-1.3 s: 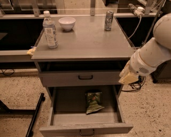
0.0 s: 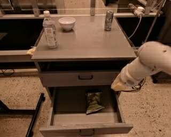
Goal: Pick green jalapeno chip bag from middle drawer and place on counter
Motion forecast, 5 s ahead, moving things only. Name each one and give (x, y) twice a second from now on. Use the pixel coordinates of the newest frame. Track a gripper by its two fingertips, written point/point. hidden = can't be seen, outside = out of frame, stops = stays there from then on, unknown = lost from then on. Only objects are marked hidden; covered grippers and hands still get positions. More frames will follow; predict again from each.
robot gripper with yellow fingers: (112, 89)/(112, 85) (104, 97)/(104, 94) (96, 104)/(97, 102) (95, 105)/(96, 103) (93, 104)/(94, 101) (91, 101)/(92, 99) (88, 103)/(94, 95) (86, 106)/(96, 93) (87, 106)/(97, 94) (88, 106)/(96, 96) (90, 105)/(96, 97)

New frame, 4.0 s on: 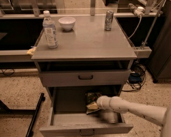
green jalapeno chip bag: (94, 103) (94, 102) (95, 101) (97, 104) (99, 104) (101, 100) (102, 98) (103, 95) (105, 85) (107, 69) (107, 62)
robot gripper with yellow fingers: (87, 106)/(97, 94) (88, 106)/(96, 96) (90, 105)/(96, 97) (94, 107)/(98, 100) (97, 107)/(101, 100) (99, 104)/(102, 95) (101, 102)/(103, 93) (103, 99)/(104, 89) (106, 89)/(106, 78) (108, 74)/(107, 61) (108, 67)/(107, 53)

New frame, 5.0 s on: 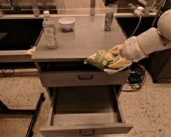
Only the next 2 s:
green jalapeno chip bag: (107, 62) (101, 52) (96, 44) (94, 39) (94, 38)
robot gripper with yellow fingers: (108, 67)/(107, 53) (103, 57)/(102, 44) (98, 49)/(97, 36) (95, 44)/(95, 32) (96, 43)/(95, 31)

